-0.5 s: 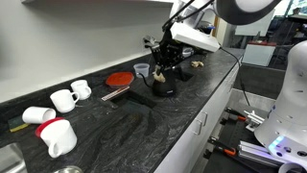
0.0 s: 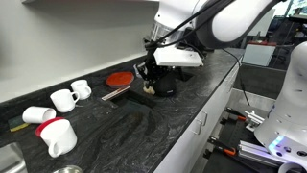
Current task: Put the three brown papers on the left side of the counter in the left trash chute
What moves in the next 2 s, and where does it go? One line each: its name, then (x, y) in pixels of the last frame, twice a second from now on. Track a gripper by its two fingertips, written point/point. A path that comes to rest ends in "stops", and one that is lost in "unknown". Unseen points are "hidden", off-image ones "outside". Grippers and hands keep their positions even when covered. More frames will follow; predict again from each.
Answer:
crumpled brown paper: (149, 89) (137, 98) hidden hidden hidden
gripper: (148, 86)/(147, 86) (135, 98)/(135, 98) (130, 99)/(128, 100) (135, 94)/(124, 97) (137, 92)/(122, 96)

